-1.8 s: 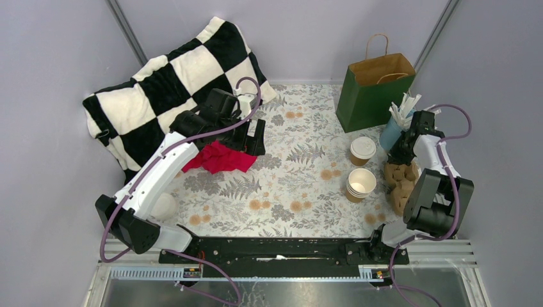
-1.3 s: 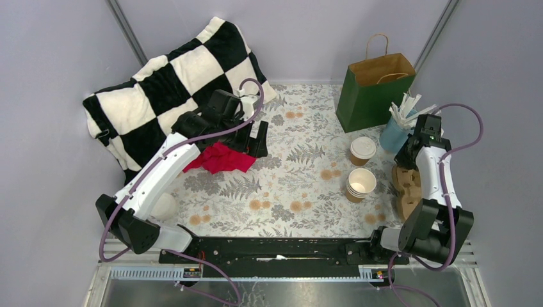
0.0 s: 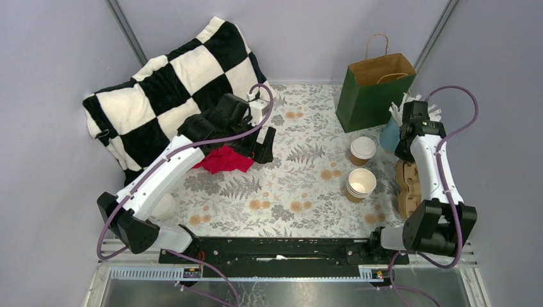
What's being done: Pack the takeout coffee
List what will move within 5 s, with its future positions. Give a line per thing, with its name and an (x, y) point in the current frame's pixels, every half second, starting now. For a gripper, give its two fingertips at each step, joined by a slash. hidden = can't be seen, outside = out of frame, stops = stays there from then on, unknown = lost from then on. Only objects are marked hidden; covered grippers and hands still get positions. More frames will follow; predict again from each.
brown pulp cup carrier: (411, 188) (412, 187) (413, 185) (413, 184) (414, 184) (413, 185) (412, 185) (412, 181) (415, 178) (399, 163) (346, 127)
brown pulp cup carrier: (411, 190) (412, 188) (413, 186) (413, 186) (413, 185) (412, 185) (409, 182) (408, 177) stops
robot's left gripper: (251, 149)/(272, 159) (252, 149)/(273, 159) (252, 149)/(273, 160) (252, 150)/(273, 161) (255, 151)/(276, 164) (257, 149)/(278, 162) (259, 149)/(280, 163) (259, 150)/(280, 165) (259, 151)/(280, 166) (259, 151)/(280, 166) (266, 136)/(288, 151)
robot's right gripper: (408, 161)/(408, 161) (409, 156)/(409, 156) (411, 160)/(411, 160) (415, 165)/(415, 165) (426, 162)/(426, 162) (423, 164)/(423, 164) (432, 171)/(432, 171) (422, 165)/(422, 165) (429, 155)/(429, 155) (401, 144)/(401, 144) (364, 106)/(364, 106)

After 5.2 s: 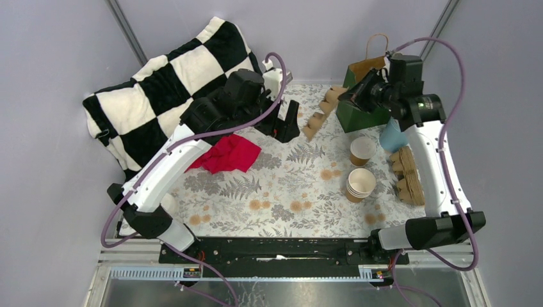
brown pulp cup carrier: (323, 112) (307, 111) (299, 112) (299, 113) (293, 111) (265, 113) (268, 121) (265, 123) stops
brown pulp cup carrier: (408, 176) (408, 176) (408, 176) (408, 176) (408, 176) (408, 176) (408, 176) (408, 176) (410, 182) (411, 194) (404, 194)
robot's left gripper: (276, 120)/(299, 133) (290, 121)/(305, 127) (284, 122)/(295, 126) (280, 125)/(287, 128) (282, 128)/(282, 128) (253, 128)/(253, 128) (258, 141)/(258, 141) (249, 142)/(249, 142) stops
robot's right gripper: (339, 97)/(339, 97) (323, 88)/(323, 88) (321, 93)/(321, 93) (321, 94)/(321, 94) (320, 92)/(322, 103) (390, 126)/(411, 137) (415, 161)/(435, 180) (405, 166)/(422, 183) (401, 177)/(407, 183) (406, 192)/(408, 194) (405, 171)/(420, 185)

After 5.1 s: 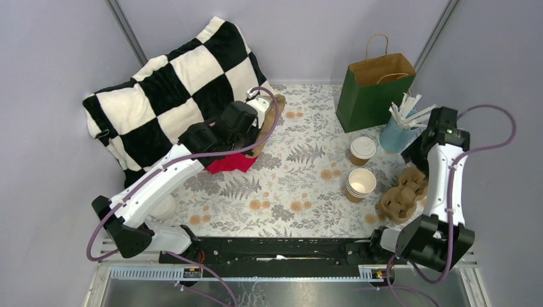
brown pulp cup carrier: (266, 126) (266, 121) (267, 119) (269, 119) (270, 119) (271, 119) (272, 118) (265, 115) (250, 109) (240, 94) (265, 96)
green paper bag: (374, 92) (374, 92) (374, 92) (374, 92) (374, 92) (374, 92) (374, 92) (358, 97) (311, 114) (301, 133) (303, 129)
robot's left gripper: (252, 142)/(252, 142) (253, 139)/(253, 139) (253, 137)/(253, 137) (257, 137)/(257, 137) (258, 136)/(258, 136) (259, 135)/(259, 135) (260, 134)/(260, 134) (258, 132)/(258, 132) (242, 128)/(242, 128) (228, 119)/(228, 119) (259, 125)/(259, 125)
robot's right gripper: (408, 162)/(424, 177) (391, 80)/(401, 99) (383, 63)/(387, 80) (390, 59)/(399, 79) (386, 63)/(394, 83) (381, 57)/(391, 77) (405, 61)/(413, 84) (366, 57)/(366, 57) (311, 95)/(311, 95) (290, 113)/(290, 113) (284, 103)/(284, 103)

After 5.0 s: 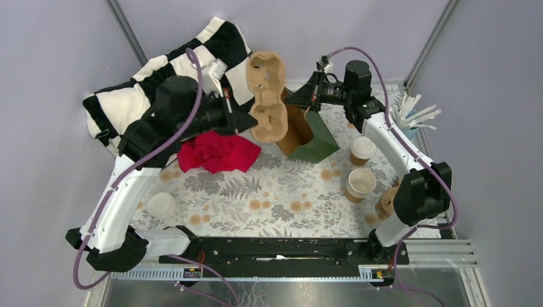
brown pulp cup carrier: (267, 97) (260, 74) (267, 64) (286, 72) (302, 90) (308, 110) (310, 130) (310, 139) (313, 135) (333, 109) (324, 110)
green paper bag: (304, 128) (294, 125) (305, 131) (311, 135) stops
robot's left gripper: (257, 120)/(257, 120) (250, 93)/(250, 93) (256, 84)/(256, 84) (277, 87)/(277, 87) (285, 101)/(285, 101) (293, 139)/(293, 139) (289, 150)/(289, 150) (288, 151)/(288, 151) (282, 143)/(289, 145) (275, 109)/(297, 108) (287, 102)/(298, 101)
robot's right gripper: (284, 101)/(284, 101) (287, 82)/(287, 82) (311, 98)/(312, 110) (327, 108)/(342, 122) (349, 97)/(373, 107) (326, 82)/(331, 85) (325, 96)/(326, 97) (324, 100)/(325, 101) (328, 99)/(328, 99) (357, 77)/(357, 77) (334, 82)/(334, 82)

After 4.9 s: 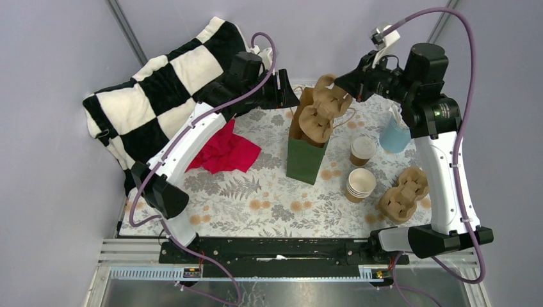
brown pulp cup carrier: (325, 109) (317, 124) (303, 142) (290, 152) (286, 155) (286, 157) (286, 158) (286, 153) (287, 153) (286, 146) (282, 118)
green paper bag: (310, 136) (308, 138) (294, 151) (288, 157) (288, 158) (288, 158) (288, 158) (287, 156) (287, 156) (283, 149) (282, 120)
robot's left gripper: (285, 103)/(299, 102) (291, 108)/(291, 108) (280, 123)/(280, 123) (270, 132)/(270, 132) (262, 135)/(262, 135) (261, 135)/(261, 135) (260, 135)/(260, 135) (261, 135)/(261, 135) (261, 134)/(261, 134) (263, 120)/(263, 120) (259, 94)/(259, 94)
robot's right gripper: (336, 80)/(336, 80) (322, 103)/(322, 103) (307, 124)/(307, 124) (288, 132)/(288, 132) (282, 140)/(282, 140) (279, 143)/(279, 143) (280, 143)/(284, 135) (273, 126)/(289, 108) (303, 128)/(330, 126) (304, 120)/(304, 120) (301, 97)/(301, 97)

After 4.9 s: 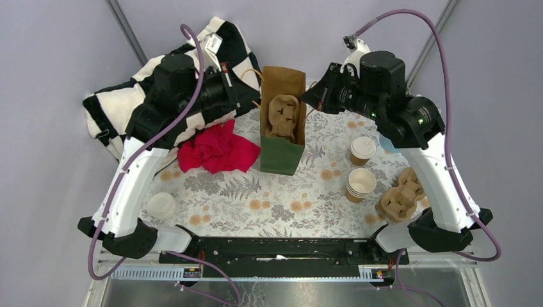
brown pulp cup carrier: (283, 119) (278, 115) (273, 122) (277, 159) (273, 159) (279, 156) (275, 160) (267, 165) stops
green paper bag: (283, 120) (281, 115) (278, 123) (282, 151) (278, 149) (279, 145) (273, 147) (265, 151) stops
robot's left gripper: (260, 92)/(260, 92) (257, 127)/(257, 127) (254, 93)/(254, 93) (256, 99)/(256, 99) (250, 118)/(250, 118) (250, 90)/(250, 90) (250, 114)/(251, 114) (240, 116)/(254, 108) (217, 146)/(239, 134) (224, 170)/(240, 149) (243, 171)/(254, 154)
robot's right gripper: (301, 96)/(301, 96) (317, 131)/(317, 131) (309, 100)/(309, 100) (306, 102)/(306, 102) (309, 128)/(309, 128) (306, 102)/(306, 102) (307, 113)/(309, 113) (299, 114)/(315, 117) (289, 109)/(310, 106) (294, 119)/(316, 115) (300, 123)/(322, 117)

